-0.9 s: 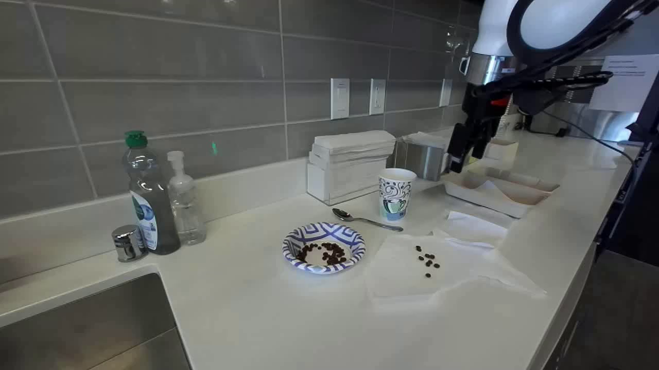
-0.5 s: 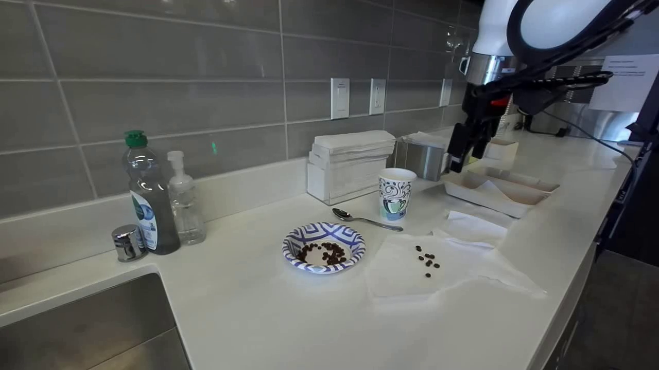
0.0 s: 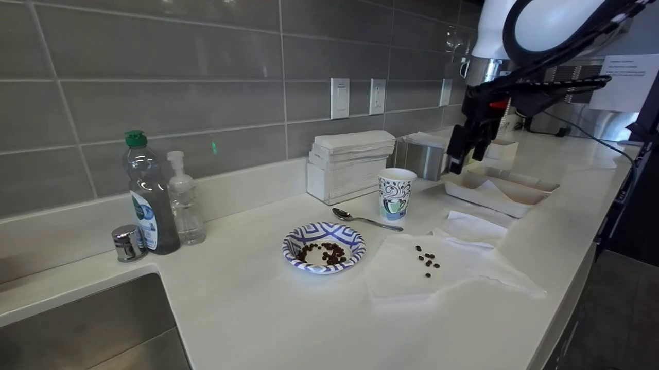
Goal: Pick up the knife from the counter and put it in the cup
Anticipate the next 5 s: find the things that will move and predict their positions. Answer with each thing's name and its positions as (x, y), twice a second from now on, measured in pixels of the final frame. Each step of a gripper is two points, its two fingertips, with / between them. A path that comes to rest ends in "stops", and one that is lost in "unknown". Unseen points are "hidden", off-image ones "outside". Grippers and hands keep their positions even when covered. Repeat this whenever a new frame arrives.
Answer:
white plastic knife: (459, 216) (459, 216) (459, 216) (459, 216) (459, 216) (459, 216) (459, 216) (459, 216) (453, 211) (441, 193) (436, 175)
gripper: (476, 159)/(457, 172) (468, 169)/(446, 178) (459, 186)/(439, 192) (456, 197)/(440, 201) (456, 204)/(442, 209) (454, 208)/(444, 212) (452, 209)/(443, 212) (447, 210)/(444, 211) (439, 199)/(436, 200) (427, 178)/(425, 179) (425, 158)/(423, 158)

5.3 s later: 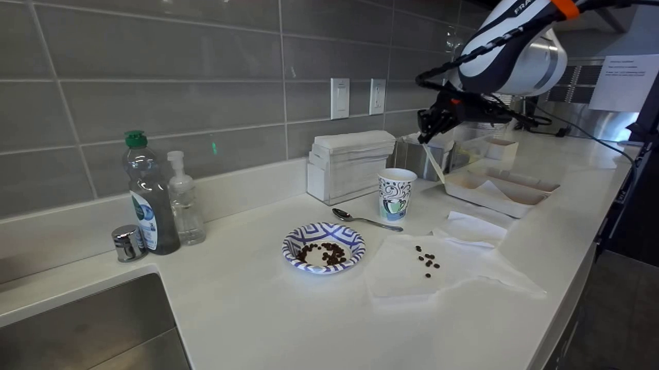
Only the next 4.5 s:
white plastic knife: (433, 162) (412, 142) (395, 139) (393, 160) (390, 181) (390, 183) stops
gripper: (424, 141)/(421, 141) (400, 114)/(397, 114) (383, 111)/(380, 111) (379, 129)/(376, 129) (377, 152)/(374, 153) (379, 161)/(372, 164) (391, 150)/(372, 158) (444, 160)/(425, 171) (471, 149)/(454, 163) unknown

